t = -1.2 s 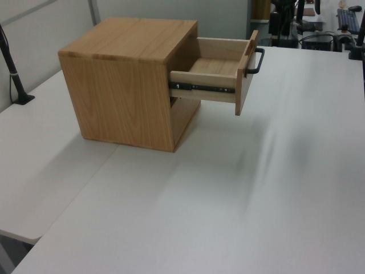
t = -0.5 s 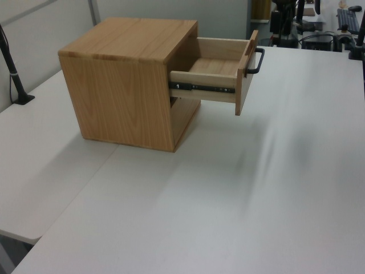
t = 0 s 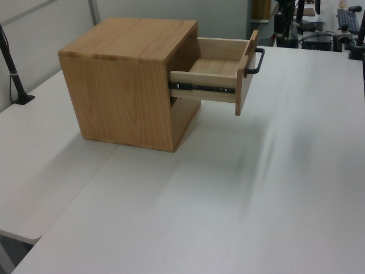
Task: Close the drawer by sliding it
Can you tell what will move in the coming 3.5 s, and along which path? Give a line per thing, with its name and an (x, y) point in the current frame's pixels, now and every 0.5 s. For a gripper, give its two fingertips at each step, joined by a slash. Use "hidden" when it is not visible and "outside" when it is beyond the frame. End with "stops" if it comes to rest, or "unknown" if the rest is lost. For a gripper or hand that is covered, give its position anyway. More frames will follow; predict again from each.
wooden drawer with black handle: (217, 71) (217, 71) (207, 71) (184, 68) (166, 67) (154, 66) stops
gripper: (285, 37)/(280, 43) (282, 58)/(282, 58) (258, 77)/(258, 77) (230, 73)/(230, 73) (198, 77)/(198, 77) (195, 76)/(195, 76) (249, 50)/(246, 52) (277, 38)/(266, 46)

